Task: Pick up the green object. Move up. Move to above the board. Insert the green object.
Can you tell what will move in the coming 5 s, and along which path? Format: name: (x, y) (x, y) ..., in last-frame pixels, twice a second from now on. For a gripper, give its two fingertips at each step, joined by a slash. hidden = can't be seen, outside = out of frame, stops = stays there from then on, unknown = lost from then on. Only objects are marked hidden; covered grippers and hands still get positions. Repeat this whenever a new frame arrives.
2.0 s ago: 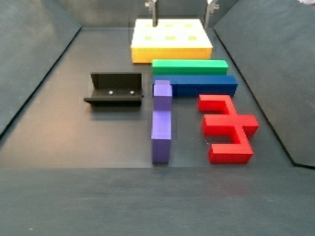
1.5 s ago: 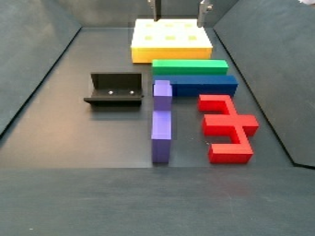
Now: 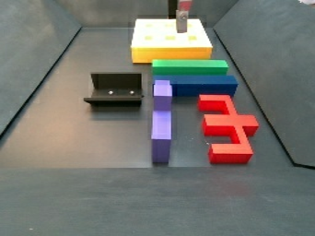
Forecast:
gripper: (172, 18)/(180, 31) (177, 25)/(175, 38) (178, 34)/(177, 48) (188, 46)/(189, 61) (188, 50)/(191, 65) (188, 55)/(192, 70) (188, 58)/(192, 74) (189, 60)/(192, 76) (188, 64)/(190, 72) (187, 65)/(189, 72) (190, 65)/(192, 72)

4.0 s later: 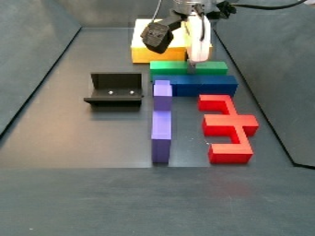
green bar: (188, 71) (188, 71) (189, 71) (192, 61) hidden hidden hidden hidden hidden hidden hidden
gripper: (188, 64)/(190, 72) (187, 65)/(189, 72) (190, 65)/(192, 72) (191, 53)/(194, 60) (197, 14)/(200, 19) outside outside outside outside outside outside

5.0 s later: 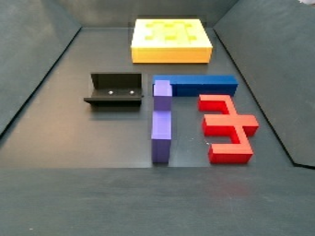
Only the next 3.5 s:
green bar: hidden hidden hidden hidden (190, 14) (188, 17) (185, 22) (183, 27)
gripper: outside outside outside outside (185, 3)/(197, 4) (176, 17)/(188, 17) (170, 22)/(182, 21) (175, 22)/(186, 22)

